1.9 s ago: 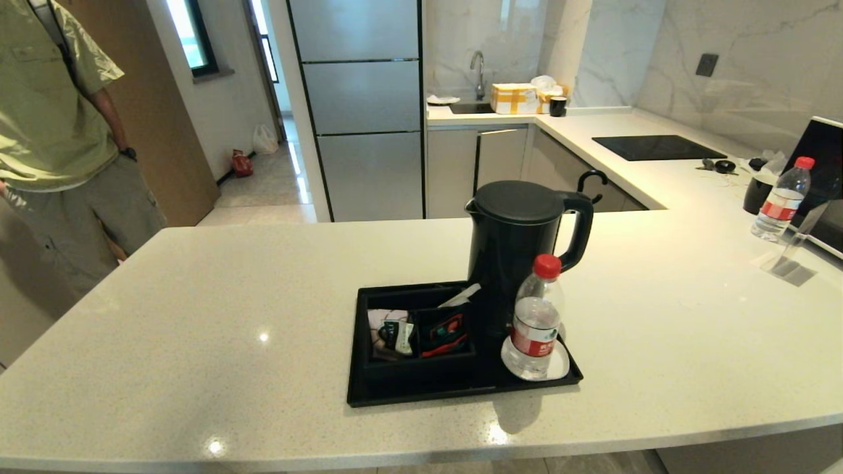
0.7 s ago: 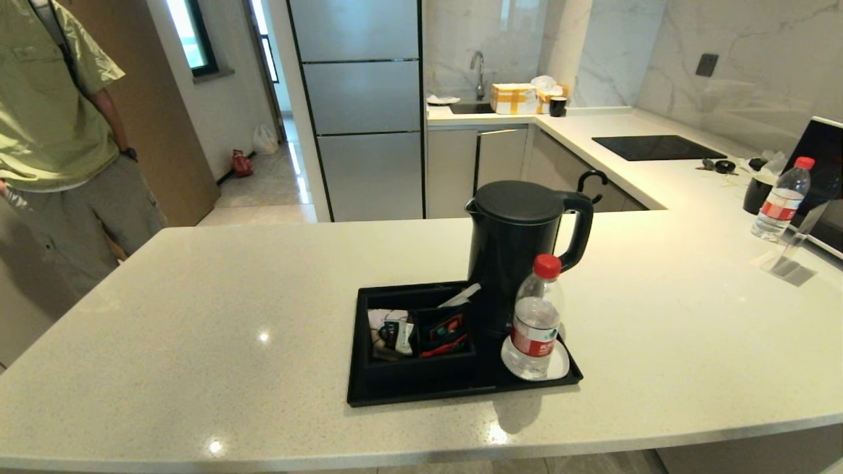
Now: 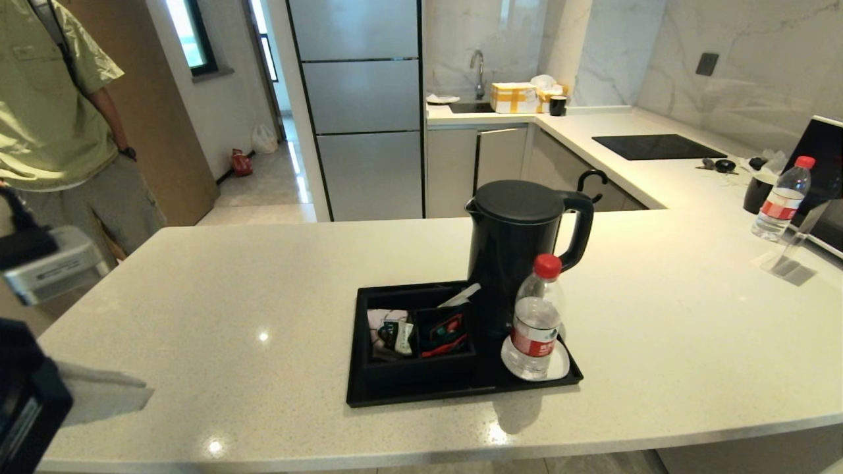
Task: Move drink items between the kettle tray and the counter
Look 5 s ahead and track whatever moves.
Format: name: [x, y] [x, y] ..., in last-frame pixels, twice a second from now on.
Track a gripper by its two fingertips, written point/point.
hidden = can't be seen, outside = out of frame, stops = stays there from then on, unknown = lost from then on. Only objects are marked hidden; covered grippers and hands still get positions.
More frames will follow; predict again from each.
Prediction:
pink and black tea packet: [394, 336] [394, 336] [394, 336] [394, 336] [394, 336] [394, 336] [394, 337] [393, 341] [396, 334] [399, 314] [399, 290]
robot's left gripper: [141, 388]/[147, 394] [265, 287]/[288, 324] [352, 272]/[368, 328] [375, 298]/[389, 356] [379, 304]/[394, 363] [379, 309]/[394, 368] [382, 319]/[393, 363] [388, 342]/[388, 344] [400, 321]/[400, 323] [404, 295]/[405, 298] [401, 276]/[403, 278]

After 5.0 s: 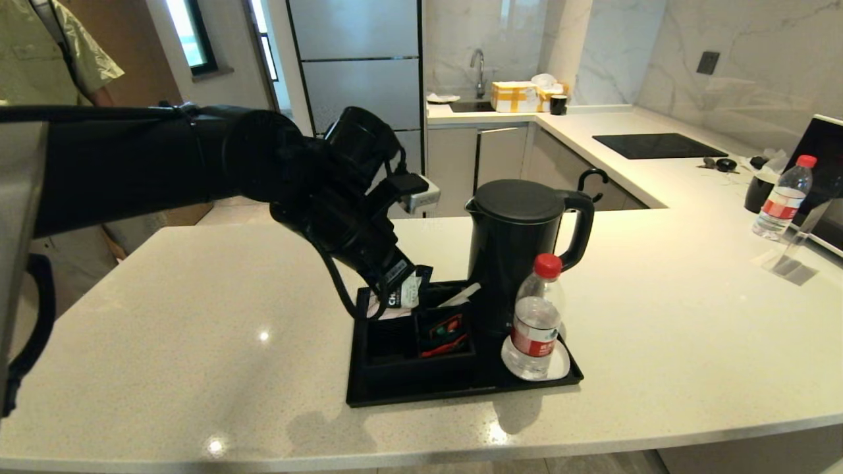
pink and black tea packet: [399, 290] [376, 276] [308, 273] [267, 313] [265, 346] [287, 354] stops
robot's left gripper: [401, 276]/[403, 278] [371, 256]/[373, 257] [301, 249]/[303, 249] [246, 288]/[248, 288] [248, 326]/[251, 326] [242, 340]/[271, 336] [228, 333]/[282, 324] [207, 309]/[249, 298] [127, 308]/[131, 306] outside outside

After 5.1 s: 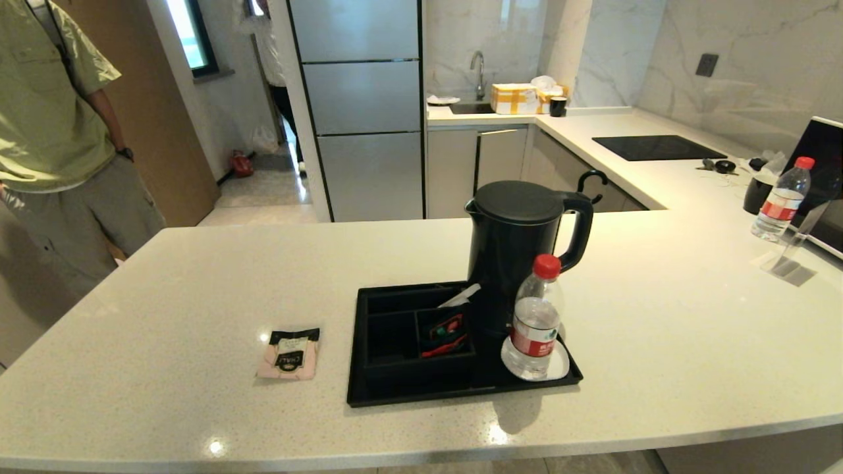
robot's right gripper: outside outside outside outside outside outside outside outside outside [720, 373]/[722, 373] [617, 294]/[619, 294]

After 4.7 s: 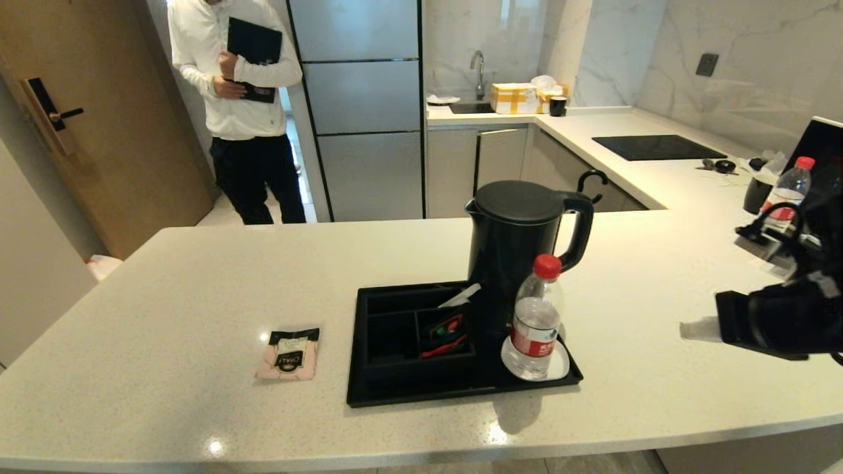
black electric kettle: [516, 253] [516, 253] [516, 253] [516, 253] [516, 253] [516, 253] [516, 253] [517, 253] [520, 249] [552, 243] [604, 237]
robot's right gripper: [677, 337]/[679, 337] [599, 289]/[605, 289] [586, 281]/[623, 283] [579, 259]/[628, 263] [563, 238]/[613, 243] [546, 228]/[596, 232] [541, 229]/[592, 232] [548, 236]/[578, 238] [560, 237]/[571, 238] [564, 223]/[576, 223] [593, 200]/[606, 201]

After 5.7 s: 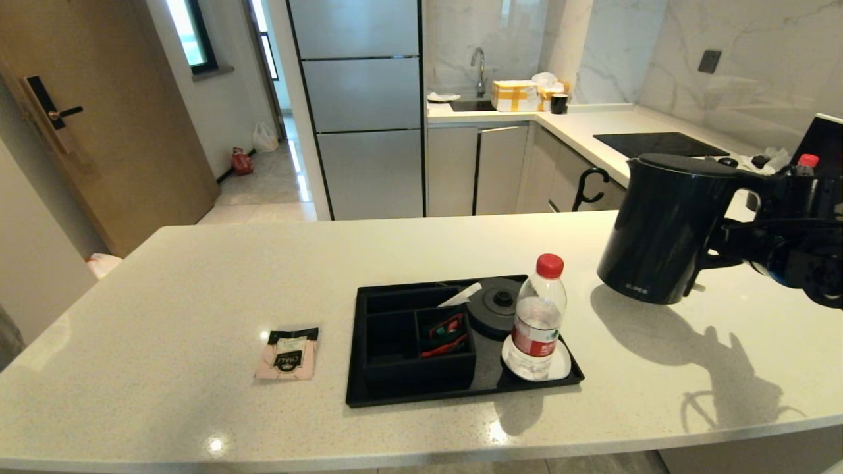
black electric kettle: [672, 228] [677, 244] [681, 258] [682, 260] [677, 260] [672, 259] [671, 259] [660, 257] [653, 256] [647, 255] [641, 252]
robot's right gripper: [721, 235]/[737, 240] [744, 247]/[761, 252] [737, 263]/[753, 267] [728, 265]/[758, 273] [715, 263]/[770, 279] [705, 269]/[769, 286] [702, 273]/[771, 292] [690, 270]/[759, 288] [683, 272]/[753, 289] [674, 270]/[745, 286] [671, 267]/[745, 284]

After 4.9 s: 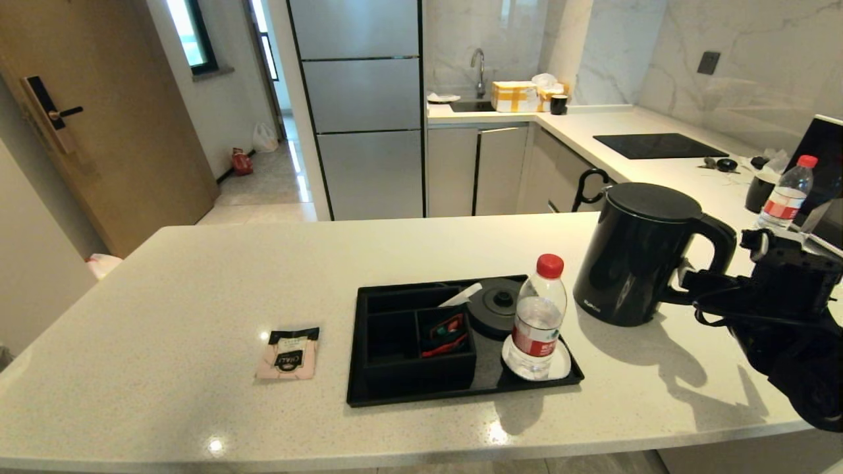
robot's right gripper: [675, 267]/[748, 284] [665, 269]/[739, 286] [660, 275]/[734, 291] [661, 273]/[738, 287] [644, 277]/[720, 288] [632, 280]/[709, 289] [614, 285]/[693, 290] [618, 282]/[705, 286] [694, 260]/[765, 265] outside outside

